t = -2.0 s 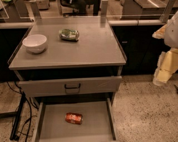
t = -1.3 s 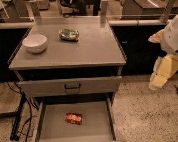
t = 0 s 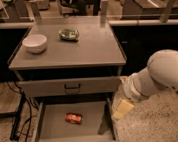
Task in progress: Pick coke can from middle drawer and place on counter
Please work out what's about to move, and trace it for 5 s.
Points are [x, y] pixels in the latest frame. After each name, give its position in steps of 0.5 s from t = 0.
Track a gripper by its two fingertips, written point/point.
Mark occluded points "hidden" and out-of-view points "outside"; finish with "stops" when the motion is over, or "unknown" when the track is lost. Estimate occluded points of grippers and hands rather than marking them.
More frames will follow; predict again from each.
white robot gripper with yellow fingers: [114, 118]/[121, 78] [112, 121]/[118, 81] [105, 128]/[112, 88] [100, 132]/[108, 95] [95, 132]/[105, 98] [93, 131]/[102, 99] [90, 132]/[100, 100] [85, 132]/[95, 102] [80, 132]/[91, 104] [79, 132]/[89, 104] [75, 131]/[85, 104]

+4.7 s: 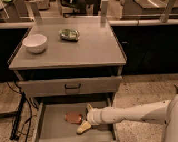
red coke can: [74, 118] [74, 118] [74, 118] [74, 118] [74, 118] [74, 119] [73, 119] [74, 119] [73, 119] [76, 111] [79, 111]
white robot gripper with yellow fingers: [78, 132]/[88, 105] [74, 131]/[84, 104] [70, 131]/[79, 104] [68, 132]/[78, 105] [67, 132]/[77, 106] [67, 128]/[75, 109] [68, 124]/[73, 112] [68, 124]/[73, 112] [68, 125]/[72, 113] [71, 116]/[74, 105] [74, 117]/[77, 104]

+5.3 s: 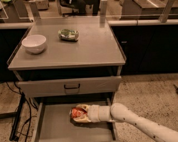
red coke can: [79, 113] [81, 112] [83, 105] [85, 98] [88, 91] [94, 84] [95, 82] [96, 66] [97, 50] [100, 45] [100, 39]
white robot gripper with yellow fingers: [73, 119]/[76, 106] [75, 120]/[78, 105] [77, 113]/[80, 97] [79, 106]/[82, 90] [82, 97]/[86, 83] [87, 91]/[92, 76] [88, 88]/[93, 73] [89, 73]/[93, 58] [92, 57]/[93, 41] [94, 52]/[96, 36] [95, 47]/[97, 29]

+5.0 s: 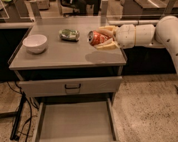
red coke can: [100, 39] [100, 28] [98, 25] [96, 25] [90, 31] [89, 35] [90, 42] [90, 45] [90, 48] [89, 49] [88, 49]
white robot gripper with yellow fingers: [95, 47]/[97, 29] [95, 36]/[94, 19] [94, 33]/[91, 16] [92, 33]/[89, 16] [87, 38]/[84, 22] [86, 42]/[82, 27] [86, 49]/[82, 35] [87, 52]/[82, 39] [87, 55]/[82, 41] [85, 56]/[81, 42] [84, 56]/[81, 42]

